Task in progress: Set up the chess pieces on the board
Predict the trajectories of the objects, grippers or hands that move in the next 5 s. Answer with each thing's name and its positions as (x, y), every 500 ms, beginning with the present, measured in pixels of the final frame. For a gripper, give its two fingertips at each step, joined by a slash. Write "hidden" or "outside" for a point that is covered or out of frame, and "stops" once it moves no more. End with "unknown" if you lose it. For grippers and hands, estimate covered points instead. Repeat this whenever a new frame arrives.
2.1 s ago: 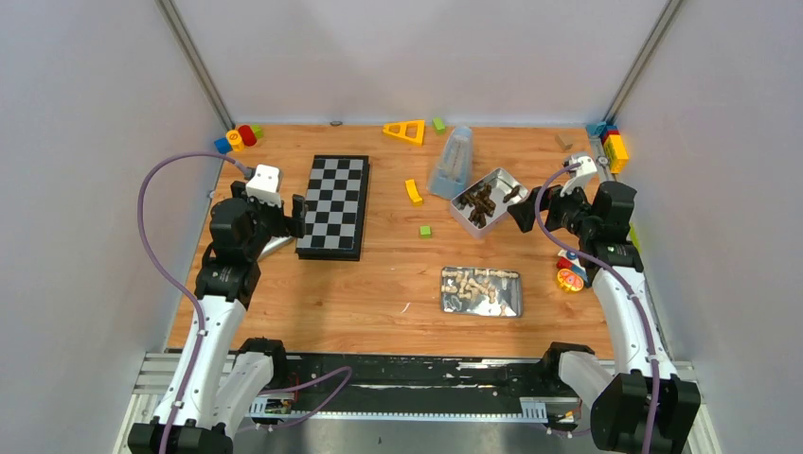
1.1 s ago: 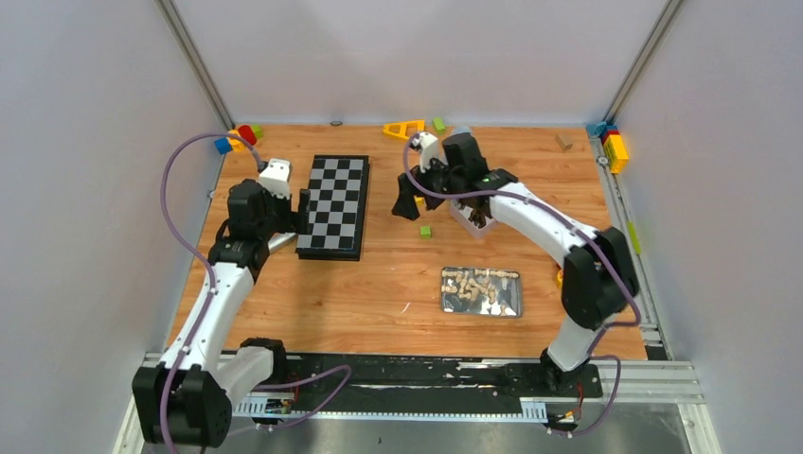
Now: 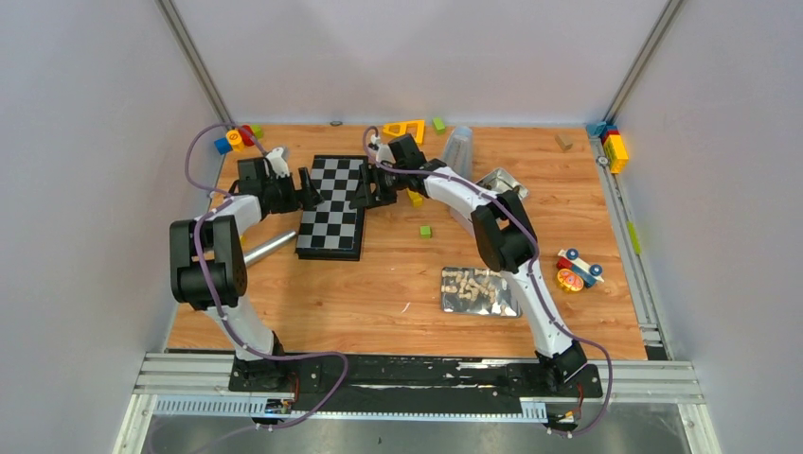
folding chessboard: (334, 207) (332, 207) (334, 208) (346, 207) (348, 213) (342, 222) (335, 231) (328, 241) (329, 246) (327, 247) (321, 241)
robot's left gripper: (297, 203)/(323, 199) (306, 205)/(329, 201) (307, 208)/(329, 204) (289, 184)/(317, 194) (316, 207)/(341, 231) (288, 191)/(320, 200) (295, 193)/(322, 188) (295, 204)/(322, 195) (286, 214)/(315, 205) (278, 235)/(300, 229) (285, 225)/(292, 223)
robot's right gripper: (352, 207)/(367, 206) (351, 206)/(361, 207) (358, 203)/(359, 203) (361, 190)/(362, 190) (357, 187)/(358, 188) (341, 201)/(342, 201) (330, 210)/(330, 210) (313, 222)/(316, 221) (296, 240)/(300, 239) (291, 249)/(299, 245) (328, 214)/(342, 205)

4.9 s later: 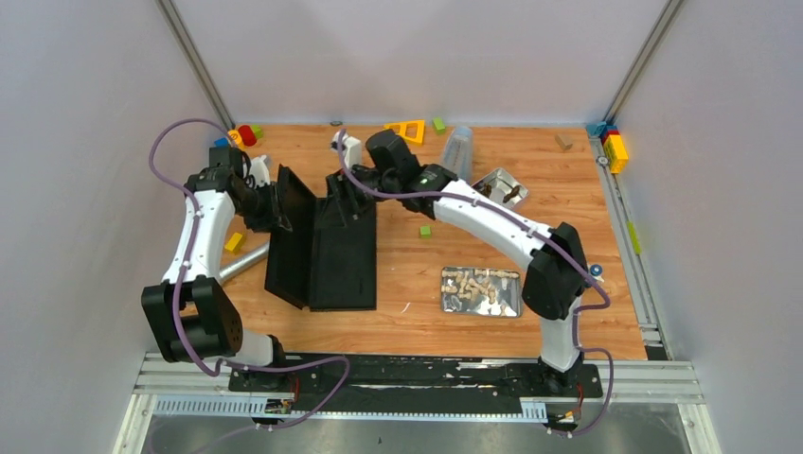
folding chessboard: (321, 247) (320, 196) (327, 159) (333, 174) (339, 161) (364, 184) (352, 188) (346, 191) (347, 201) (348, 216) (350, 228)
robot's left gripper: (284, 229)/(291, 228) (280, 165)/(287, 164) (321, 140)/(328, 145) (332, 125)/(337, 132) (352, 162)/(353, 168) (378, 193)/(378, 198) (359, 189)/(360, 194) (352, 191)/(355, 196) (357, 204)/(359, 210) (365, 217)/(367, 223) (375, 231)/(377, 238)
robot's right gripper: (320, 223)/(334, 213) (383, 179)/(398, 171) (423, 160)/(438, 156) (450, 157)/(465, 154) (457, 165)/(471, 163) (465, 171)/(480, 168) (444, 203)/(450, 202) (397, 201)/(399, 200) (387, 183)/(389, 183) (383, 181)/(385, 181) (385, 192)/(387, 192)

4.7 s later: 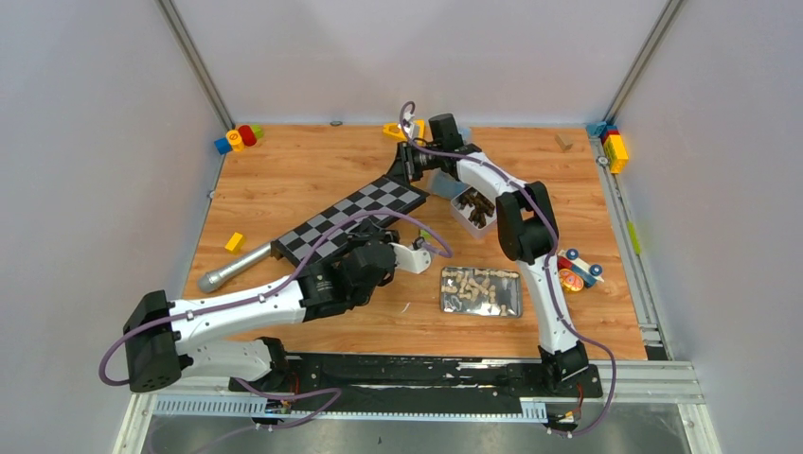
folding chessboard: (350, 222) (350, 232) (362, 233) (367, 233) (359, 236) (352, 241) (351, 243) (350, 245) (343, 236) stops
long yellow block: hidden (413, 191) (413, 191) (413, 191) (413, 191) (413, 191) (413, 191) (413, 191) hidden hidden (409, 171)
robot's left gripper: (370, 220)/(372, 227) (376, 236)/(379, 243) (386, 241)/(388, 248) (392, 248)/(394, 254) (377, 266)/(378, 277) (369, 276)/(370, 290) (368, 277)/(370, 298) (361, 263)/(367, 295) (336, 245)/(351, 276) (323, 236)/(344, 265) (278, 197)/(311, 211)
robot's right gripper: (382, 184)/(384, 184) (388, 193)/(390, 192) (395, 173)/(401, 168) (402, 168)/(410, 160) (410, 188)/(418, 181) (416, 200)/(425, 192) (422, 227)/(435, 217) (422, 236)/(430, 230) (407, 208)/(414, 202) (402, 195)/(423, 180) (401, 216)/(419, 202)

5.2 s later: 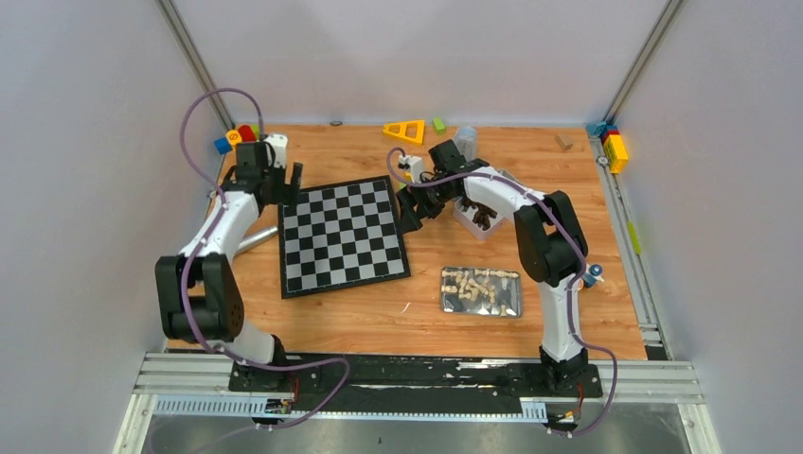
folding chessboard: (343, 236) (343, 236) (345, 237) (353, 240) (363, 247) (369, 251) (371, 253) (371, 253) (372, 254) (374, 255) (386, 260)
metal tray of light chess pieces: (481, 291) (481, 291) (481, 291) (481, 291) (481, 291) (481, 291) (482, 292) (483, 292) (487, 293) (496, 293) (502, 295)
light wooden chess piece: (462, 281) (462, 281) (462, 281) (462, 281) (462, 281) (462, 281) (464, 282) (464, 282) (469, 282) (477, 282) (483, 283)
robot's left gripper: (259, 190)/(293, 195) (265, 199)/(295, 196) (281, 208)/(306, 204) (301, 210)/(325, 210) (314, 216)/(337, 218) (320, 217)/(343, 221) (320, 218)/(343, 222) (320, 217)/(343, 223) (319, 218)/(342, 224) (321, 225)/(344, 231) (341, 235)/(362, 242)
robot's right gripper: (401, 231)/(417, 218) (400, 244)/(410, 236) (400, 251)/(408, 246) (407, 266)/(415, 261) (423, 276)/(433, 265) (431, 281)/(441, 267) (442, 284)/(450, 268) (443, 282)/(452, 267) (442, 280)/(453, 267) (455, 275)/(465, 262) (467, 278)/(481, 262)

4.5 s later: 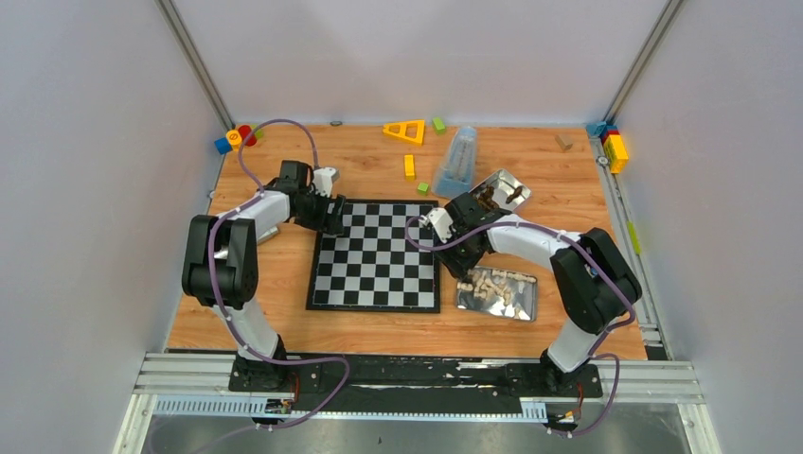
folding chessboard: (374, 255) (387, 260) (400, 265) stops
light wooden chess piece: (478, 282) (483, 283) (489, 285) (489, 285) (489, 285) (472, 282) (432, 288) (429, 288) hidden hidden hidden
robot's left gripper: (321, 226)/(344, 232) (343, 236)/(364, 243) (337, 229)/(362, 238) (323, 220)/(350, 234) (322, 221)/(349, 235) (318, 218)/(345, 232) (311, 217)/(340, 232) stops
robot's right gripper: (455, 275)/(466, 262) (468, 277)/(482, 261) (480, 272)/(494, 258) (484, 285)/(493, 275) (487, 281)/(489, 280) (479, 276)/(480, 274) (456, 293)/(456, 292) (443, 295)/(449, 280) (435, 290)/(441, 277) (441, 293)/(447, 280) (442, 291)/(446, 284)

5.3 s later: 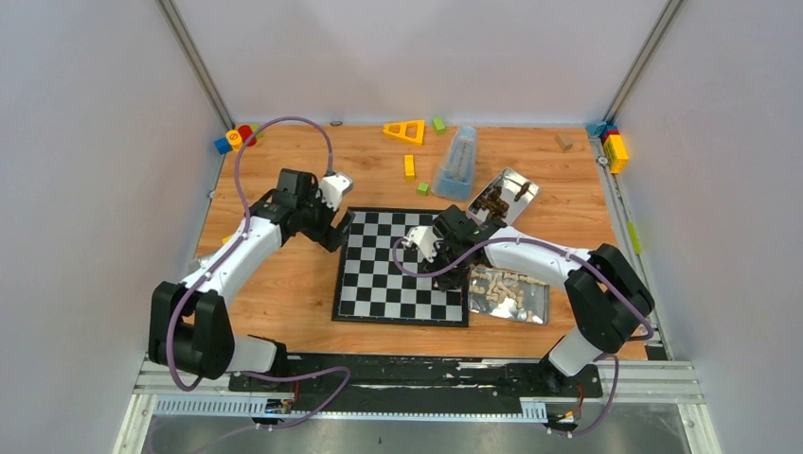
light wooden chess piece: (435, 283) (424, 266) hidden hidden hidden (432, 226) stops
robot's left gripper: (320, 222)/(345, 240) (394, 238)/(394, 268) (422, 252)/(418, 275) (427, 259)/(424, 269) (427, 261)/(426, 266) (428, 226)/(429, 230) (431, 222)/(433, 225) stops
robot's right gripper: (443, 287)/(443, 286) (425, 269)/(425, 267) (424, 268)/(425, 267) (426, 269)/(426, 268) (428, 266)/(428, 264) (435, 229)/(443, 219) (433, 223)/(437, 218) stops

